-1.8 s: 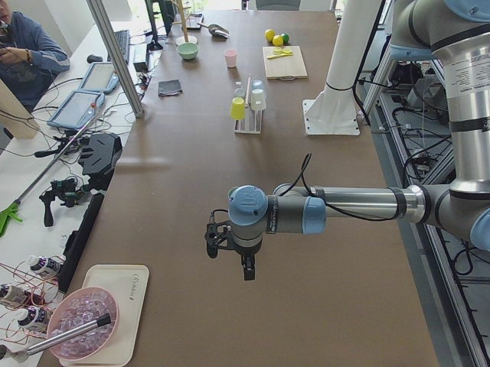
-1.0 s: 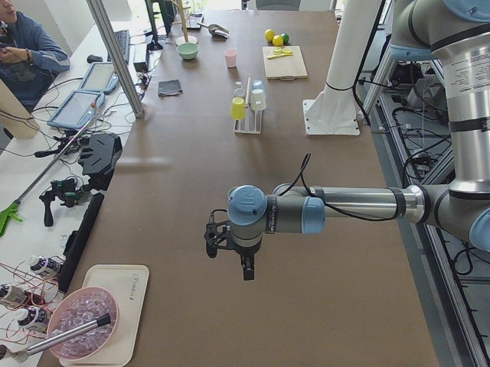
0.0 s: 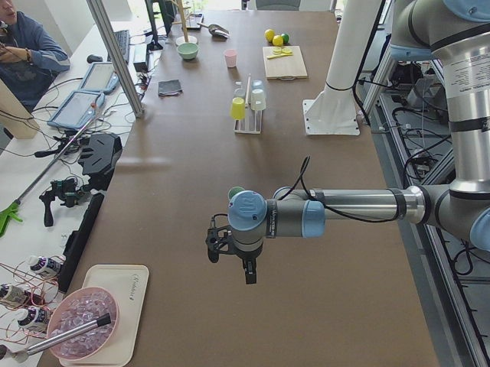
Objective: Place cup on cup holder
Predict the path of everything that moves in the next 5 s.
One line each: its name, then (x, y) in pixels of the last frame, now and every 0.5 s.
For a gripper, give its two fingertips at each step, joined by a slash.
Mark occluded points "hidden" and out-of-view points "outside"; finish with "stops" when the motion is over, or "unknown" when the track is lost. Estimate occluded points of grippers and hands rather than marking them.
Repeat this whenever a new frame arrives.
robot's left gripper: (249, 277)/(247, 248) (250, 278)/(248, 249) (255, 281)/(251, 252) (239, 269)/(238, 241) (212, 240)/(215, 216) (200, 218)/(206, 198) (203, 209)/(210, 190) (206, 199)/(213, 182) (208, 197)/(219, 182) (214, 200)/(226, 186) (214, 206)/(228, 191)
robot's right gripper: (244, 8)/(247, 1) (244, 8)/(247, 2) (245, 8)/(247, 2) (244, 8)/(246, 2) (235, 11)/(236, 4) (222, 25)/(221, 17) (212, 31)/(212, 24) (210, 42)/(210, 34) (211, 52)/(210, 44) (213, 56)/(211, 49) (219, 62)/(218, 54)

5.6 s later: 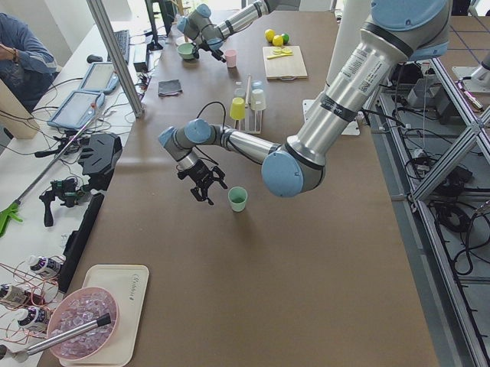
pink cup: (230, 58) (230, 58) (230, 58) (230, 58) (230, 58) (230, 58) (230, 58) (230, 58) (230, 58) (229, 55) (224, 47)
robot's left gripper: (213, 205)/(226, 190) (219, 202)/(231, 187) (224, 202)/(235, 187) (225, 203)/(238, 188) (227, 205)/(240, 191) (228, 207)/(241, 192) (230, 206)/(243, 192) (230, 209)/(244, 195) stops

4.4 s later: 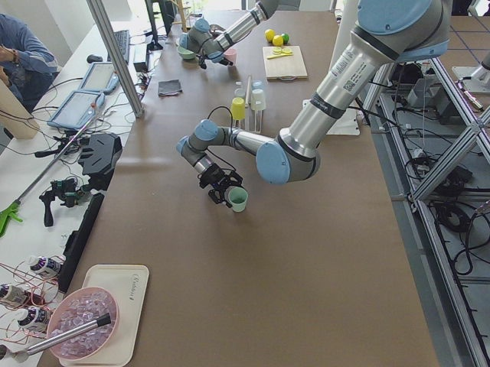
green cup: (237, 199) (237, 199) (237, 199) (236, 195) (231, 182) (227, 169) (223, 153) (223, 132) (227, 102) (236, 93) (247, 90)
pink cup: (230, 57) (226, 49) (221, 42) (217, 36) (213, 35) (210, 33) (206, 39) (203, 48) (207, 50) (213, 56) (220, 59)
robot's left gripper: (232, 207)/(245, 194) (232, 208)/(246, 195) (232, 209)/(246, 196) (234, 209)/(246, 197) (231, 205)/(242, 195) (220, 181)/(231, 174) (213, 161)/(225, 154) (214, 136)/(225, 128) (221, 107)/(232, 101) (231, 99)/(242, 93) (240, 97)/(249, 90)
robot's right gripper: (232, 64)/(229, 59) (229, 59)/(226, 54) (222, 50)/(218, 45) (217, 45)/(213, 40) (217, 37)/(212, 33) (211, 38)/(206, 33) (203, 49)/(197, 44) (200, 54)/(194, 51) (206, 54)/(199, 52) (212, 60)/(204, 59) (215, 54)/(207, 55)

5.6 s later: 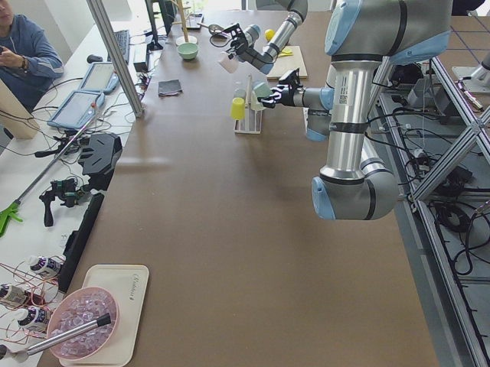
green cup: (262, 91) (259, 89) (257, 88) (253, 89) (251, 90) (251, 92) (252, 95) (253, 99) (255, 105) (256, 110) (256, 110)
pink cup: (228, 63) (224, 67) (221, 72) (222, 74) (223, 75) (227, 75) (230, 75) (232, 75) stops
robot's left gripper: (257, 99)/(265, 92) (259, 101)/(266, 93) (251, 95)/(258, 88) (246, 96)/(253, 88) (245, 97)/(252, 90) (246, 98)/(252, 91) (246, 100)/(253, 93) (246, 102)/(255, 91) (241, 89)/(251, 78) (222, 89)/(235, 80) (194, 113)/(208, 103)
robot's right gripper: (227, 58)/(218, 61) (225, 61)/(215, 63) (220, 71)/(210, 71) (216, 72)/(207, 72) (224, 74)/(214, 74) (231, 74)/(220, 73) (233, 75)/(222, 74) (234, 75)/(223, 75) stops

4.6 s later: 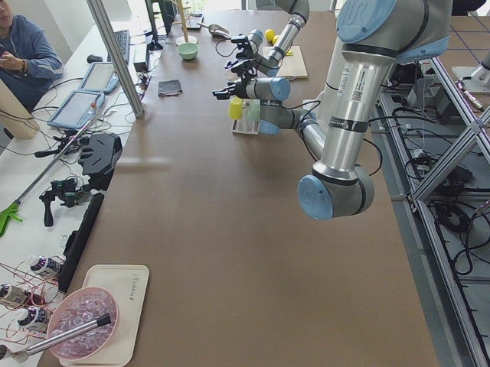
pink cup: (234, 75) (235, 76) (236, 77) (237, 79) (238, 84) stops
robot's left gripper: (214, 93)/(227, 85) (189, 126)/(203, 114) (184, 181)/(192, 161) (203, 227)/(203, 203) (213, 248)/(211, 222) (218, 248)/(215, 221) (212, 252)/(215, 225) (216, 261)/(221, 235) (232, 273)/(234, 246) (240, 278)/(241, 250) (243, 283)/(242, 254)
robot's right gripper: (236, 76)/(225, 76) (237, 77)/(226, 77) (238, 77)/(227, 77) (238, 77)/(227, 77) (241, 74)/(226, 74) (239, 71)/(224, 71) (218, 63)/(205, 60) (194, 62)/(187, 56) (198, 62)/(196, 52) (219, 42)/(217, 32) (230, 25)/(227, 15)

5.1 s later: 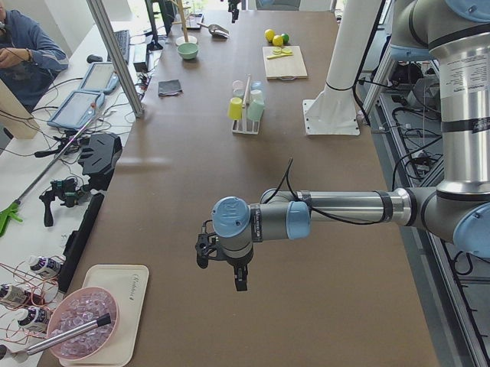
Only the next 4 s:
robot's right gripper: (231, 24)/(228, 13) (240, 12)/(241, 4) (247, 11)/(249, 5) stops

